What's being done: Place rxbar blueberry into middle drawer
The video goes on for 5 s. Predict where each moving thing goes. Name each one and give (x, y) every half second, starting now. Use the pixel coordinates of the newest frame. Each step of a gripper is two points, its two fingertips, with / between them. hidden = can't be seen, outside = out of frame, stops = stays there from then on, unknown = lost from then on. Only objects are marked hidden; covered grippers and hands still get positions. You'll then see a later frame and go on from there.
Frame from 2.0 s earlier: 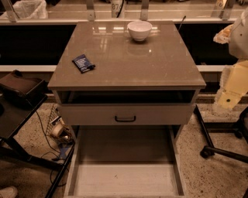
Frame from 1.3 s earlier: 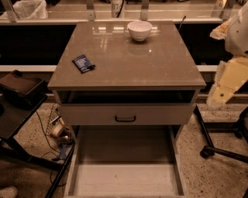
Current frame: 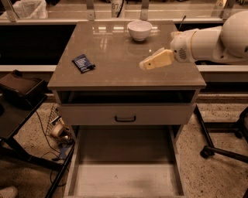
robot gripper with yellow fingers: (141, 66)/(172, 35) (134, 55)/(172, 25) (121, 53)/(158, 26) (103, 55)/(137, 30) (89, 58)/(122, 34) (86, 64)/(118, 36) (81, 66)/(113, 37) (72, 65)/(106, 38) (67, 67)/(100, 40) (63, 69)/(96, 43) (63, 72)/(93, 48)

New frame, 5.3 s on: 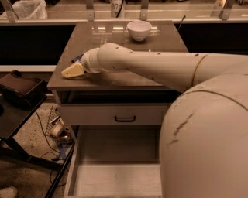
dark blue rxbar blueberry bar: (83, 64) (80, 67) (77, 69) (77, 69) (77, 69) (77, 69) (89, 64) (103, 44) (117, 24) (124, 38) (132, 53)
robot gripper with yellow fingers: (63, 73)/(91, 51) (63, 73)/(82, 58) (63, 73)/(72, 65) (63, 72)/(72, 65) (63, 72)/(72, 65) (64, 72)/(72, 65) (76, 64)/(83, 57) (90, 46)/(96, 38) (104, 28)/(110, 18) (110, 41)/(118, 29) (117, 54)/(126, 40)

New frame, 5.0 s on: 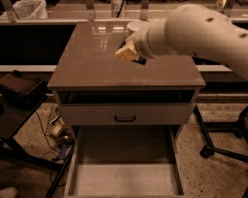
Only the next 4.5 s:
dark blue rxbar blueberry bar: (132, 53) (132, 95) (130, 125) (126, 141) (121, 144) (117, 147) (115, 149) (116, 153) (118, 157) (119, 159)
robot gripper with yellow fingers: (117, 54)/(126, 40) (118, 99)/(127, 84) (118, 131)/(125, 116) (115, 148)/(121, 133) (109, 149)/(115, 136) (104, 150)/(109, 138) (103, 149)/(109, 140) (105, 153)/(111, 144) (108, 157)/(114, 148) (109, 160)/(115, 150)

